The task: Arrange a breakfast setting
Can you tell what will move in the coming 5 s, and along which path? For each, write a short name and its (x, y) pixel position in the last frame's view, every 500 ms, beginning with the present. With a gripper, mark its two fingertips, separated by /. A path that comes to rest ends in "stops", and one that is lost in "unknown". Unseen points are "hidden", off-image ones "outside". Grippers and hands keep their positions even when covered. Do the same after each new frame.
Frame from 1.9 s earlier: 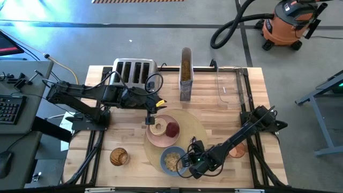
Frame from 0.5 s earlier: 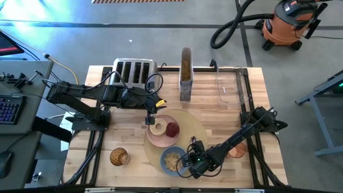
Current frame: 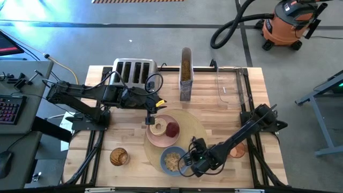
robot's left gripper: (166, 102)/(166, 106) (162, 103)/(162, 106) (148, 100)/(149, 103) (139, 100)/(139, 104) (136, 101)/(137, 104) (135, 101)/(136, 105) (135, 104)/(135, 107) stops
robot's right gripper: (192, 154)/(192, 154) (189, 131)/(189, 131) (190, 108)/(190, 108) (197, 107)/(197, 107) (205, 109)/(205, 109) (213, 109)/(213, 109) (214, 112)/(214, 112) (213, 116)/(213, 116) (213, 118)/(213, 118) stops

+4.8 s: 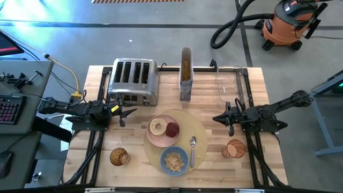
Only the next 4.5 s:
robot's right gripper: (213, 119)/(213, 119) (213, 119)/(213, 119) (216, 115)/(216, 115) (216, 108)/(216, 108) stops

